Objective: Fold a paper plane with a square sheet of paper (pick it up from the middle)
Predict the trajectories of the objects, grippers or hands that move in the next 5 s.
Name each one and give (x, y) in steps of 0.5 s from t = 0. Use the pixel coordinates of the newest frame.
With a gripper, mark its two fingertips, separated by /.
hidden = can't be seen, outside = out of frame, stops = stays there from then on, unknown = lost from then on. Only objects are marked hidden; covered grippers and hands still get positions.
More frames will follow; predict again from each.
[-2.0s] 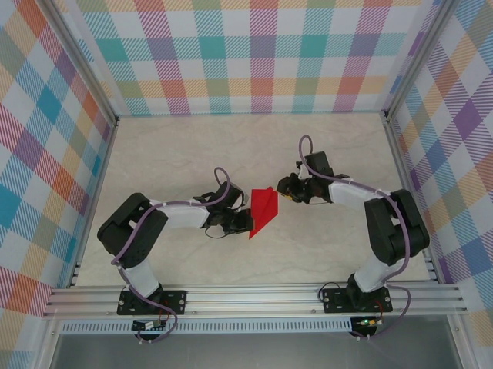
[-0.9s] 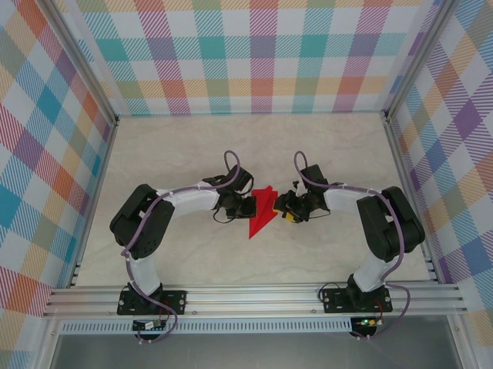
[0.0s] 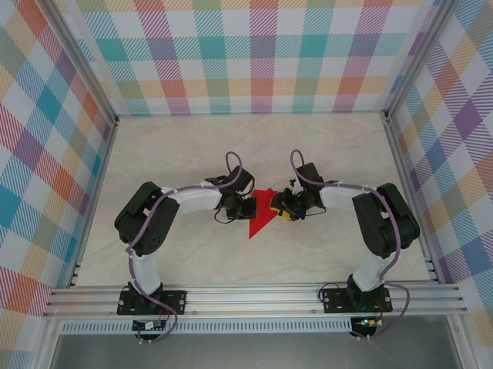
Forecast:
red folded paper: (263, 208) (263, 208) (263, 208) (264, 208) (265, 208) (266, 208) (267, 207) (267, 207) (269, 203) (273, 196) (281, 217)
robot's left gripper: (253, 216)/(253, 216) (253, 216)/(253, 216) (253, 216)/(254, 216) (254, 216)/(254, 216) (256, 217)/(256, 217) (258, 217)/(258, 217) (257, 216)/(257, 216) (257, 216)/(257, 216) (256, 216)/(257, 216) (239, 203)/(242, 202) (198, 209)/(208, 206)
robot's right gripper: (270, 208)/(278, 214) (270, 208)/(278, 214) (266, 207)/(274, 212) (270, 206)/(279, 212) (269, 206)/(277, 212) (263, 204)/(272, 210) (264, 204)/(270, 209) (264, 205)/(268, 209) (262, 206)/(263, 206) (274, 194)/(274, 194) (280, 210)/(283, 210)

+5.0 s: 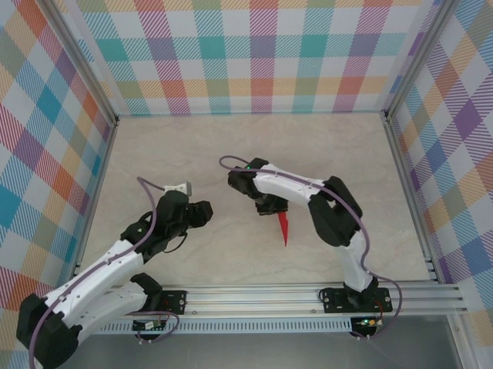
red folded paper: (281, 217) (260, 221) (260, 221) (260, 221) (260, 221) (260, 221) (261, 221) (261, 221) (262, 221) (263, 220) (264, 217)
robot's left gripper: (198, 209)/(209, 206) (193, 220)/(206, 217) (203, 224)/(216, 220) (209, 222)/(222, 219) (208, 229)/(221, 224) (212, 231)/(225, 225) (223, 224)/(235, 217) (231, 223)/(244, 217) (245, 224)/(256, 218) (255, 220)/(259, 218) (259, 214)/(260, 214)
robot's right gripper: (281, 210)/(284, 209) (243, 209)/(266, 208) (250, 203)/(274, 207) (252, 202)/(275, 206) (273, 213)/(288, 216) (269, 220)/(273, 222) (265, 224)/(269, 226) (270, 223)/(273, 225) (270, 223)/(273, 225) (269, 223)/(273, 225) (277, 218)/(285, 221)

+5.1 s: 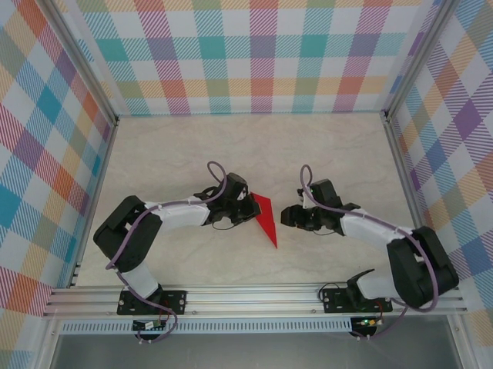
red folded paper: (264, 216) (265, 216) (265, 215) (265, 215) (266, 216) (265, 216) (262, 218) (256, 220) (252, 221) stops
robot's left gripper: (260, 213)/(260, 213) (259, 216)/(259, 216) (260, 215)/(260, 215) (260, 215)/(260, 215) (260, 215)/(260, 215) (262, 214)/(262, 214) (259, 216)/(261, 215) (231, 209)/(249, 200) (217, 218)/(235, 208) (227, 222)/(244, 212) (231, 218)/(241, 211)
robot's right gripper: (280, 220)/(290, 222) (273, 236)/(283, 232) (267, 245)/(276, 238) (265, 243)/(274, 235) (265, 237)/(271, 232) (266, 235)/(271, 231) (269, 233)/(269, 232) (261, 234)/(261, 234) (254, 234)/(255, 234) stops

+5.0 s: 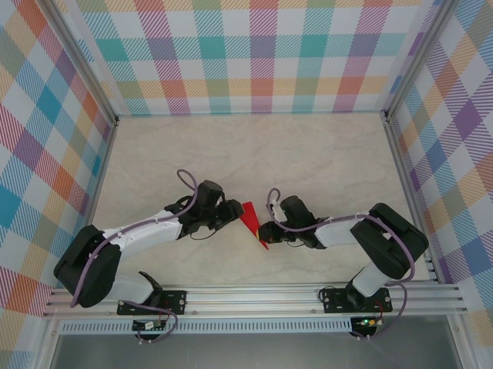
robot's left gripper: (231, 218)/(241, 211) (242, 218)/(247, 214) (250, 218)/(254, 215) (255, 217)/(260, 214) (253, 219)/(257, 216) (251, 213)/(259, 209) (248, 214)/(256, 211) (253, 220)/(260, 217) stops
robot's right gripper: (257, 234)/(258, 234) (259, 235)/(259, 235) (259, 235)/(259, 235) (258, 235)/(259, 235) (258, 234)/(259, 235) (259, 234)/(259, 234) (259, 234)/(259, 234) (259, 234)/(259, 234) (261, 233)/(263, 234) (265, 237)/(267, 238) (265, 239)/(266, 240)

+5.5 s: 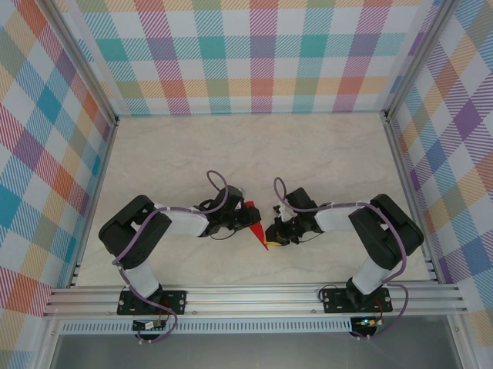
robot's right gripper: (264, 242)/(265, 243) (265, 243)/(266, 243) (263, 233)/(265, 233) (258, 238)/(259, 238) (261, 243)/(262, 244) (267, 248)/(268, 249) (268, 244)/(269, 245) (258, 233)/(259, 234) (261, 240)/(263, 240) (268, 247)/(269, 247) (261, 240)/(263, 241)

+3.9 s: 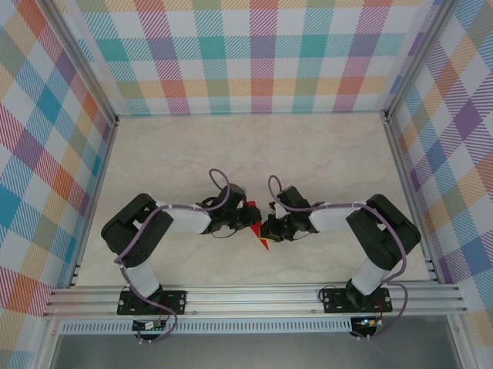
robot's right gripper: (260, 238)/(261, 238) (267, 247)/(268, 248) (260, 236)/(262, 237) (266, 249)/(268, 250) (266, 240)/(268, 241) (259, 233)/(261, 234) (258, 233)/(260, 234) (260, 235)/(261, 235) stops

